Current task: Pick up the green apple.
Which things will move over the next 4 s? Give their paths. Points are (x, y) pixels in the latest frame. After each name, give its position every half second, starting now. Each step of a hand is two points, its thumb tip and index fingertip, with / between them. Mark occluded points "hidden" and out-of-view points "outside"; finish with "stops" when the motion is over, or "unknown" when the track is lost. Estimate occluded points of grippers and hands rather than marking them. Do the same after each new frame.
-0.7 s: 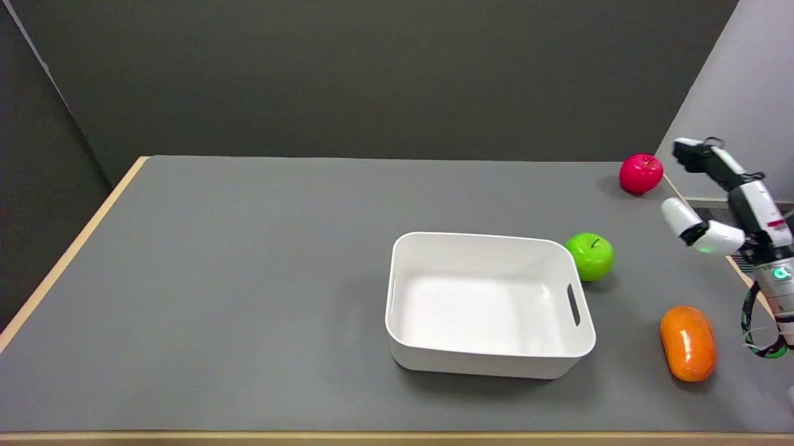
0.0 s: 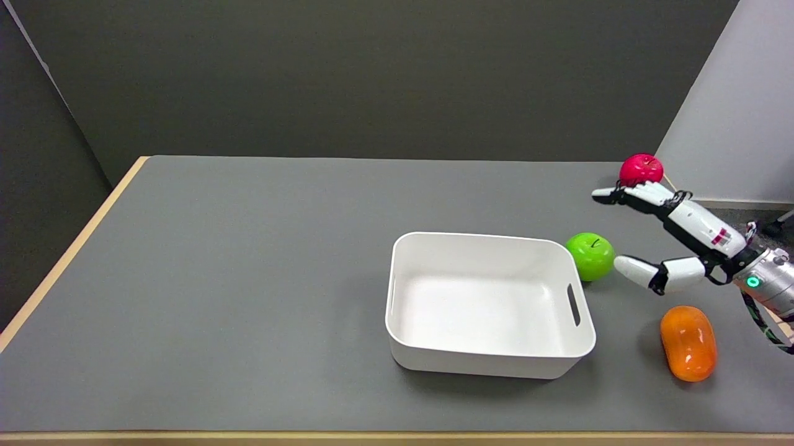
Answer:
green apple: (589, 256) (589, 256) (589, 256) (589, 256) (589, 256) (590, 257) (591, 261) (593, 264) (625, 227)
white robot hand: (617, 261)/(594, 195) (618, 262)/(596, 197) (619, 263)/(598, 199) (608, 271)/(586, 212) (597, 277)/(574, 220) (591, 282)/(567, 225) (589, 291)/(572, 233) (587, 300)/(578, 242) (611, 261)/(614, 205)

